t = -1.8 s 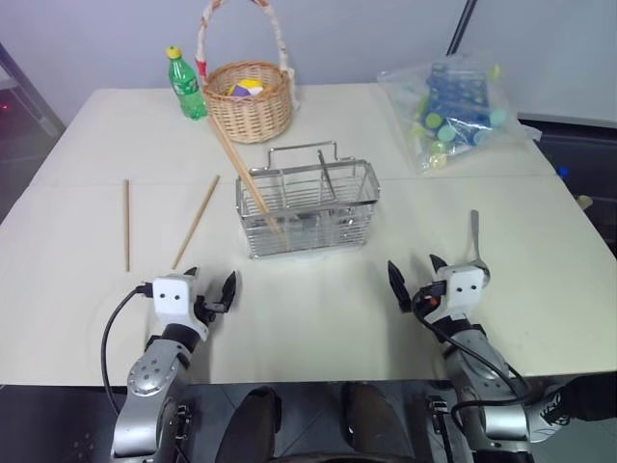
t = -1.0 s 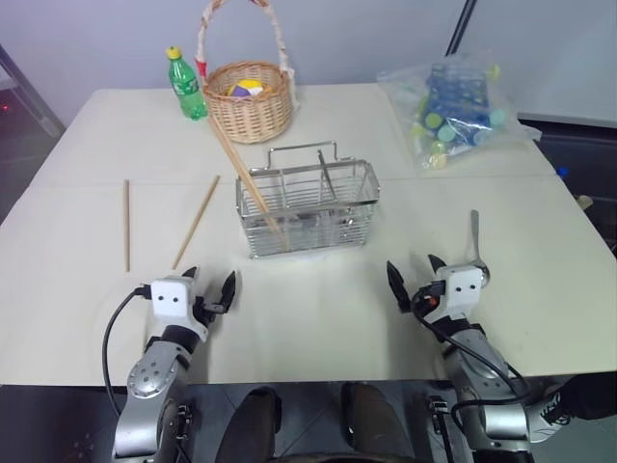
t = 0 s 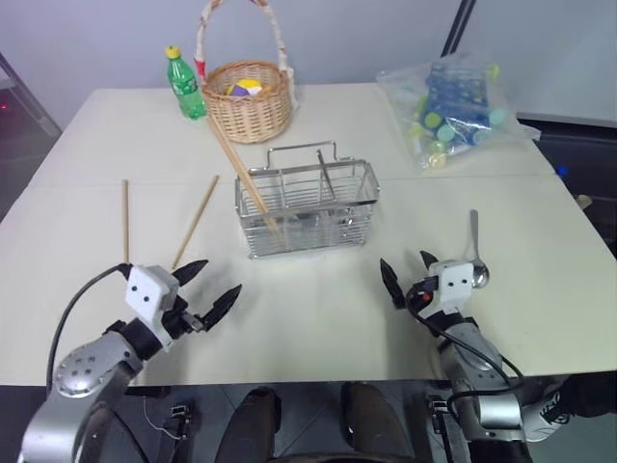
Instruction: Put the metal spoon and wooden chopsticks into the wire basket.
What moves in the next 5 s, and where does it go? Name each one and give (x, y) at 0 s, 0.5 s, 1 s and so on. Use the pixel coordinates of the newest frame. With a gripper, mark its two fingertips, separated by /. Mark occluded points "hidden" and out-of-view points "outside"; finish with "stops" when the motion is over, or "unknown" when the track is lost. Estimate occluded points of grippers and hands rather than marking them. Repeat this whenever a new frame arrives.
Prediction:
metal spoon: (477, 250) (477, 250) (477, 250) (477, 250) (475, 249) (473, 249) (470, 249) (466, 244) (457, 202) (426, 132) (395, 77)
left gripper: (208, 260)/(242, 284) (262, 245)/(284, 293) (263, 238)/(281, 287) (265, 252)/(283, 293) (267, 252)/(286, 292) (268, 252)/(289, 292) (264, 251)/(286, 290) (263, 250)/(285, 291) (263, 246)/(285, 288) (256, 243)/(280, 283) (244, 242)/(271, 282)
right gripper: (380, 258)/(420, 251) (379, 255)/(418, 247) (394, 231)/(437, 223) (427, 216)/(469, 209) (435, 223)/(475, 220) (443, 230)/(482, 230) (454, 237)/(473, 236) (457, 235)/(462, 232) (448, 195)/(455, 192) (419, 125)/(427, 123) (389, 70)/(398, 69)

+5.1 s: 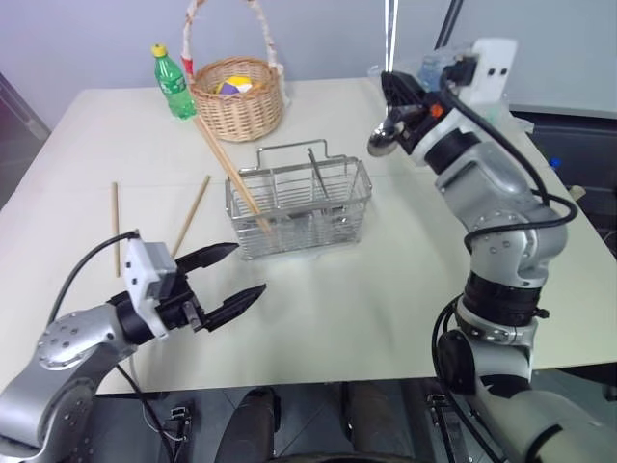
metal spoon: (389, 77) (341, 103) (338, 134) (344, 177) (350, 186) stops
wooden chopstick: (188, 223) (188, 223) (188, 223) (188, 223) (191, 222) (196, 221) (197, 221) (197, 221) (197, 221) (183, 219) (169, 218)
left gripper: (239, 244)/(267, 285) (225, 244)/(254, 282) (226, 244)/(255, 283) (225, 254)/(252, 291) (198, 282)/(227, 309) (183, 266)/(215, 283) (172, 235)/(207, 242) (145, 199)/(183, 199) (155, 204)/(195, 206) (156, 213)/(196, 217) (148, 218)/(187, 224)
right gripper: (382, 72)/(390, 71) (335, 102)/(344, 101) (329, 114)/(341, 114) (337, 115)/(373, 111) (385, 181)/(421, 162) (391, 244)/(420, 208) (366, 283)/(390, 237) (365, 296)/(385, 245) (369, 286)/(391, 238) (381, 287)/(405, 241) (388, 289)/(415, 244)

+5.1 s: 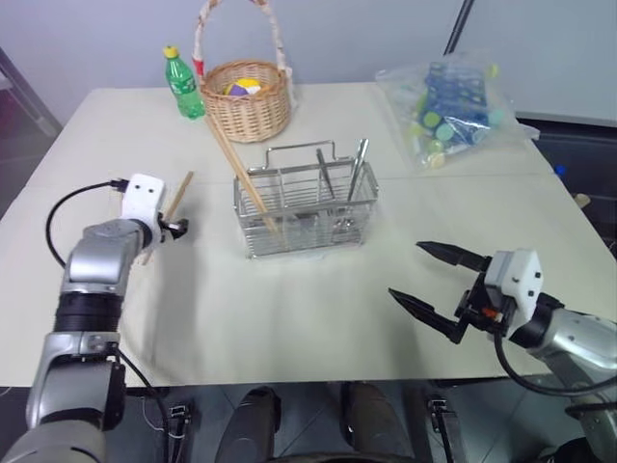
wooden chopstick: (168, 218) (169, 218) (171, 218) (170, 192) (83, 41) (150, 46) (236, 76) (293, 96) (290, 150) (284, 177) (284, 177)
left gripper: (146, 218)/(185, 224) (136, 221)/(175, 229) (158, 226)/(167, 229) (163, 205)/(169, 206) (77, 24)/(83, 26) (141, 46)/(148, 48) (225, 99)/(233, 102) (280, 139)/(286, 144) (274, 139)/(287, 149) (239, 112)/(253, 119) (114, 68)/(135, 69)
right gripper: (388, 288)/(415, 243) (388, 284)/(417, 240) (390, 286)/(419, 242) (390, 283)/(420, 241) (391, 279)/(422, 237) (389, 277)/(420, 234) (387, 274)/(418, 232) (386, 272)/(416, 231) (383, 266)/(413, 223) (380, 265)/(411, 223) (376, 279)/(402, 233)

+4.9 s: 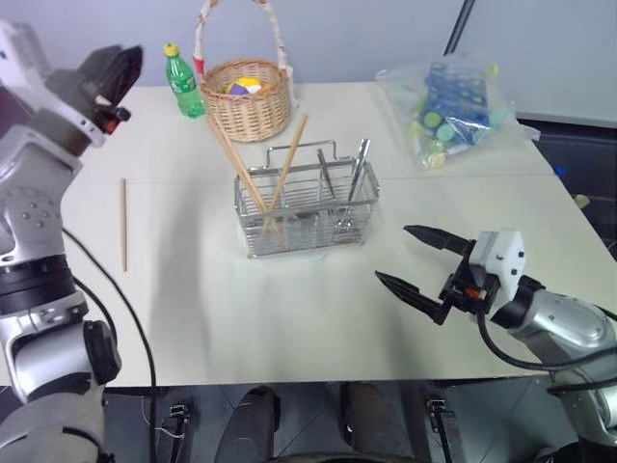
wooden chopstick: (125, 224) (125, 224) (125, 224) (124, 224) (121, 225) (117, 225) (108, 209) (104, 122) (194, 27) (264, 64) (280, 97)
left gripper: (121, 46)/(141, 46) (83, 157)/(110, 158) (86, 214)/(117, 213) (95, 224)/(125, 223) (99, 227)/(124, 226) (106, 229)/(120, 228) (105, 215)/(112, 215) (104, 131)/(110, 131) (188, 1)/(195, 3) (261, 68)/(268, 71) (273, 120)/(280, 123)
right gripper: (375, 271)/(403, 228) (382, 310)/(397, 255) (389, 321)/(402, 262) (394, 312)/(410, 255) (398, 306)/(415, 251) (400, 304)/(418, 250) (401, 301)/(421, 248) (402, 293)/(425, 242) (398, 284)/(426, 233) (388, 287)/(415, 238) (381, 280)/(411, 234)

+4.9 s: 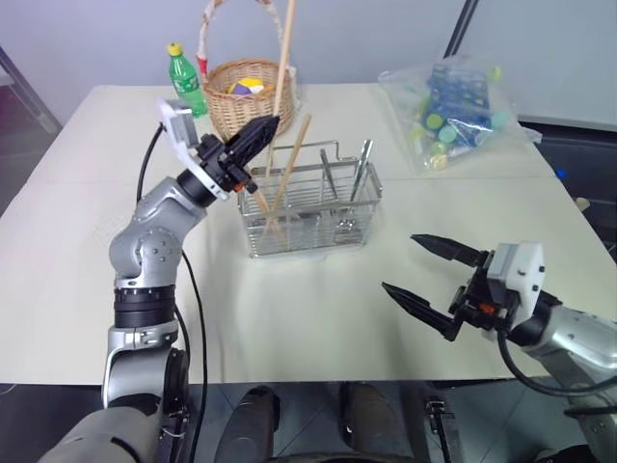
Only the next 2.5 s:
wooden chopstick: (279, 95) (284, 106) (292, 172) stops
left gripper: (273, 116)/(280, 119) (276, 137)/(282, 141) (265, 131)/(296, 150) (213, 43)/(242, 48) (138, 133)/(177, 134) (116, 186)/(156, 183)
right gripper: (382, 283)/(411, 236) (380, 271)/(412, 227) (377, 274)/(408, 229) (378, 271)/(409, 228) (425, 230)/(465, 206) (441, 216)/(484, 202)

